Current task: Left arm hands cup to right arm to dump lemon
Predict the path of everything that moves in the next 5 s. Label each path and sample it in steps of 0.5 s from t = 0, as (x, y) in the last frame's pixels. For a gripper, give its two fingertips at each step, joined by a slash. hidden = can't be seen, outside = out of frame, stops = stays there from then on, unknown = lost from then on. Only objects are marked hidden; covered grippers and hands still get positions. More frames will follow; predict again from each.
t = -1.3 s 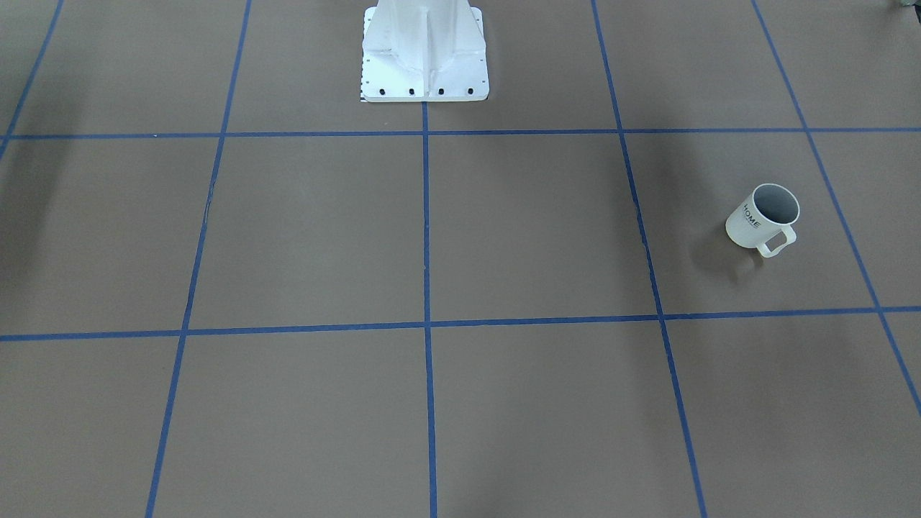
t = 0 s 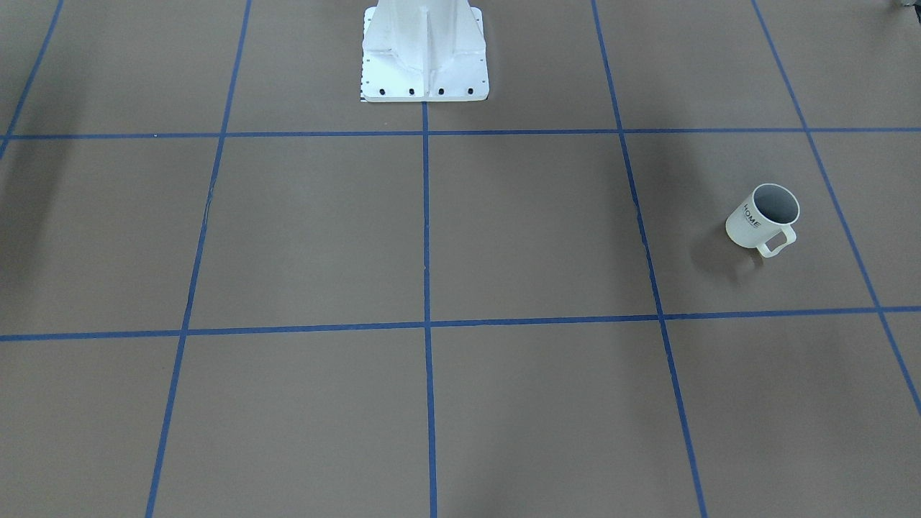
white mug: (763, 220) (763, 220) (763, 220) (763, 220) (763, 220) (758, 223) (738, 236) (718, 248) (644, 264) (547, 281) (462, 294)
robot's left gripper: outside outside (908, 216)/(855, 210) (849, 211)/(801, 209) (814, 214)/(771, 212) (790, 218)/(778, 218) (773, 219)/(771, 219) (755, 238)/(753, 238) (650, 249)/(648, 250) (550, 262)/(548, 263) (480, 280)/(478, 282)
robot's right gripper: outside outside outside outside outside outside outside outside (23, 278)/outside (223, 272)/(156, 306) (336, 234)/(280, 268)

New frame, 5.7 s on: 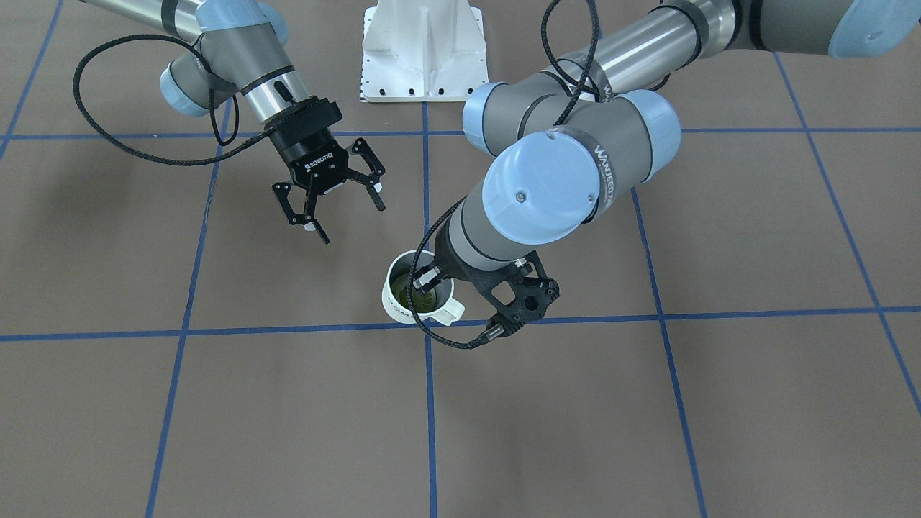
white mug: (417, 289) (400, 269) (384, 250) (366, 234) (355, 221) (353, 217) (355, 215) (272, 220) (171, 227) (70, 234) hidden
yellow-green lemon: (417, 295) (400, 277) (384, 258) (368, 243) (357, 232) (356, 228) (358, 226) (277, 229) (178, 234) (80, 238) hidden
robot's left gripper: (440, 275)/(438, 276) (410, 243)/(407, 245) (395, 228)/(393, 229) (385, 218)/(383, 219) (376, 209)/(374, 211) (376, 207)/(374, 208) (388, 198)/(358, 211) (414, 204)/(356, 230) (453, 233)/(396, 266) stops
robot's right gripper: (379, 209)/(328, 239) (381, 210)/(330, 239) (380, 212)/(329, 240) (380, 212)/(329, 241) (379, 212)/(328, 241) (379, 212)/(328, 240) (378, 213)/(333, 239) (371, 218)/(325, 242) (280, 244)/(226, 261) (105, 242)/(37, 247) (7, 218)/outside

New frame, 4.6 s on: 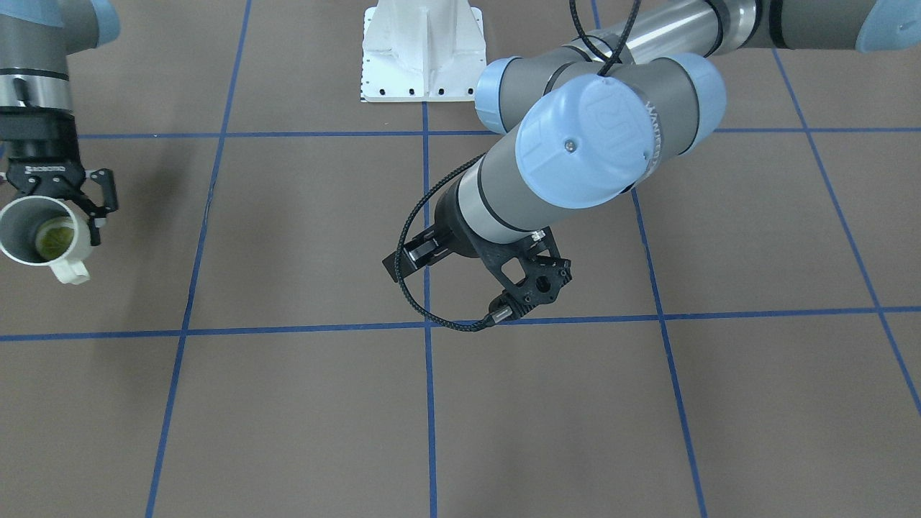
robot's left gripper: (457, 233)/(399, 266) (454, 231)/(396, 264) (451, 229)/(392, 260) (441, 222)/(380, 252) (438, 223)/(376, 253) stops
robot's right gripper: (70, 235)/(1, 239) outside outside outside outside outside outside outside outside outside outside

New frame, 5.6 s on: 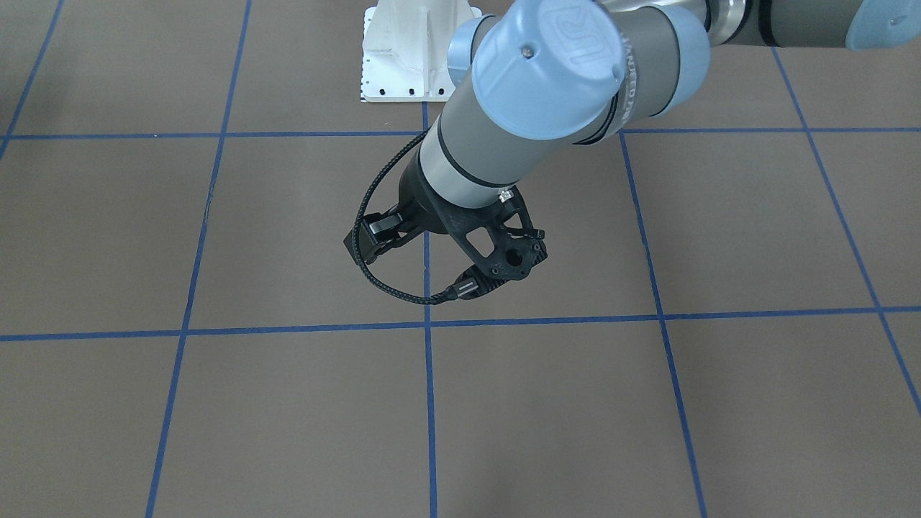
robot's left gripper: (432, 227)/(368, 256) (432, 227)/(367, 256) (432, 227)/(368, 257) (433, 228)/(368, 257) (432, 227)/(368, 257) (433, 228)/(368, 258) (435, 230)/(372, 260) (439, 233)/(376, 263) (453, 243)/(390, 272) (472, 257)/(407, 286) (484, 267)/(419, 296)
robot's right gripper: outside outside outside outside outside outside outside outside outside outside (132, 395)/(52, 406)

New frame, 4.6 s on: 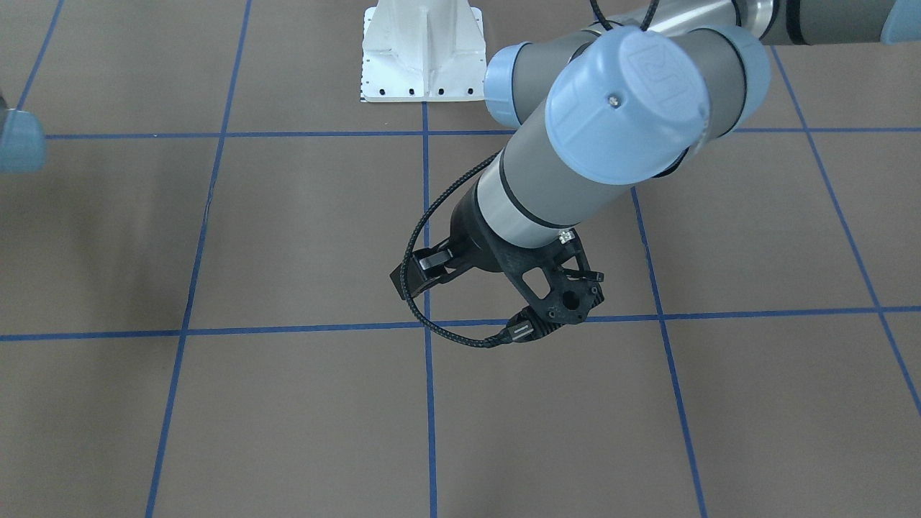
white mug: hidden hidden hidden (313, 282) (350, 261) (366, 255) (367, 255) stops
robot's left gripper: (476, 261)/(411, 289) (487, 269)/(422, 297) (482, 267)/(416, 293) (477, 269)/(410, 289) (469, 267)/(403, 283) (450, 257)/(384, 269) (442, 253)/(381, 263) (430, 245)/(375, 254) (418, 239)/(370, 246) (412, 241)/(377, 247) (403, 243)/(387, 245)
robot's right gripper: outside (177, 385)/(101, 394) (286, 331)/(220, 338) (342, 290)/(284, 296) (374, 272)/(319, 278) (388, 269)/(332, 275) stops

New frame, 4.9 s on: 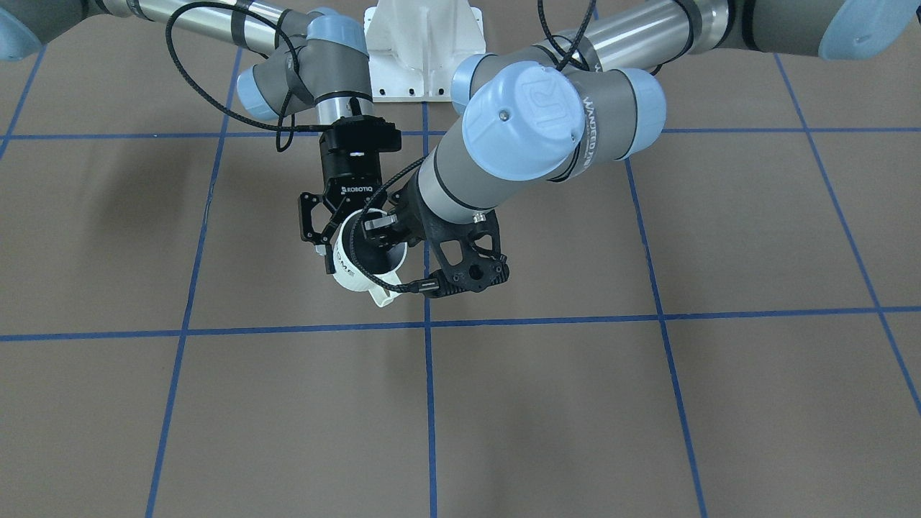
white mug: (368, 255) (394, 273) (420, 292) (445, 311) (582, 341) (728, 373) (752, 325) (769, 273) (775, 241) (768, 236) (766, 235)
robot's left gripper: (407, 242)/(384, 246) (396, 242)/(393, 242) (401, 247)/(399, 247) (471, 291)/(468, 292) (635, 352)/(633, 353) (761, 362)/(759, 363) (814, 300)/(811, 301) (822, 245)/(820, 246) (801, 228)/(799, 228) (806, 220)/(781, 223) (847, 218)/(792, 215)
robot's right gripper: (389, 268)/(333, 274) (391, 266)/(328, 272) (389, 266)/(326, 272) (389, 266)/(325, 273) (379, 279)/(312, 294) (299, 312)/(225, 336) (163, 292)/(83, 306) (59, 240)/outside (6, 196)/outside outside outside

